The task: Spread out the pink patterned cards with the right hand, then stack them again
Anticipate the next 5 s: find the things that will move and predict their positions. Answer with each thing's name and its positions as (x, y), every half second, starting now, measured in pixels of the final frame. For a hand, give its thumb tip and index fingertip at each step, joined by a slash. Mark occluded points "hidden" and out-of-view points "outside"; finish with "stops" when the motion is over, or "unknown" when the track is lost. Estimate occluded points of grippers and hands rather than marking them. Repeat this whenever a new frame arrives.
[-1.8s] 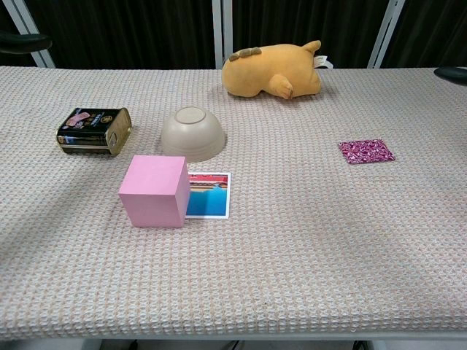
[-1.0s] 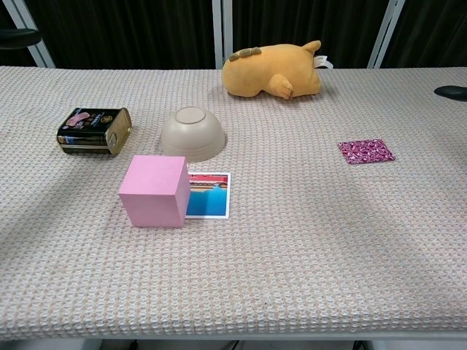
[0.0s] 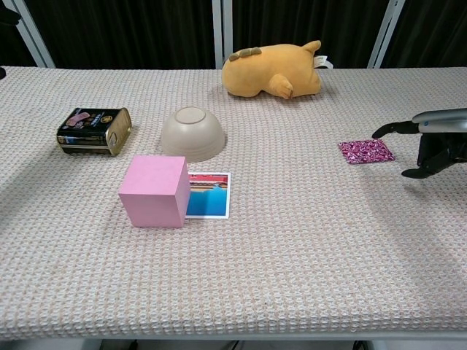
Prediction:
pink patterned card: (366, 152) (366, 152) (374, 161) (381, 173) (388, 188) (391, 192) stops
pink patterned card: (366, 152) (366, 152) (367, 152) (367, 152) (367, 152) (367, 152) (368, 152) (376, 152) (410, 154) (436, 156) (444, 157)
left hand: (4, 73)/(20, 17) (11, 82)/(27, 28) (13, 82)/(30, 29) (16, 83)/(34, 30) (21, 86)/(39, 33) (16, 87)/(35, 34) (12, 89)/(31, 36) (14, 92)/(32, 39) (21, 92)/(39, 40) (24, 93)/(42, 41) (19, 90)/(36, 36)
right hand: (403, 174)/(374, 136) (388, 175)/(361, 142) (399, 190)/(368, 155) (409, 207)/(374, 169) (420, 223)/(380, 182) (412, 198)/(377, 159) (395, 180)/(364, 145) (390, 183)/(361, 151) (423, 184)/(393, 152) (451, 180)/(419, 148) (458, 141)/(427, 104)

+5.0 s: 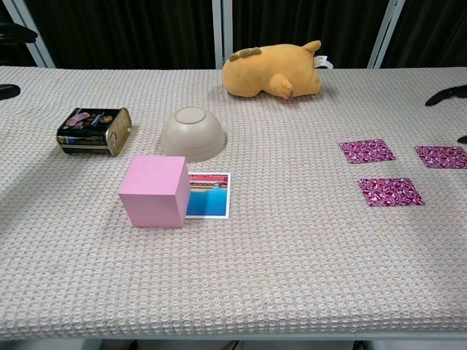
pink patterned card: (367, 152) (367, 152) (367, 152) (367, 152) (367, 152) (367, 151) (369, 146) (382, 173) (389, 185) stops
left hand: (19, 90)/(36, 36) (12, 92)/(30, 36) (5, 91)/(13, 39) (1, 91)/(0, 40) outside outside outside outside outside outside outside
right hand: (458, 141)/(427, 104) (458, 116)/(431, 31) (415, 142)/(391, 83) (382, 163)/(360, 124) (374, 165)/(356, 134) (372, 164)/(358, 139) (374, 160)/(362, 133) (388, 188)/(374, 158) (395, 201)/(380, 170) (403, 189)/(380, 151) (432, 178)/(412, 140)

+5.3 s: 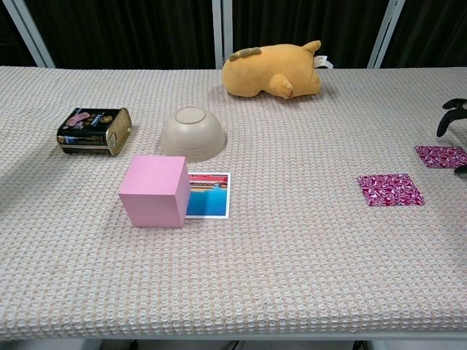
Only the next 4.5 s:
pink patterned card: (444, 157) (444, 157) (444, 157) (438, 158) (414, 165) (389, 183) (387, 187) stops
right hand: (455, 171)/(439, 135) (447, 171)/(432, 138) (445, 171)/(433, 144) (439, 173)/(427, 145) (419, 181)/(404, 152) (395, 199)/(379, 169) (392, 202)/(374, 171) (414, 183)/(388, 128) (439, 158)/(410, 82) outside

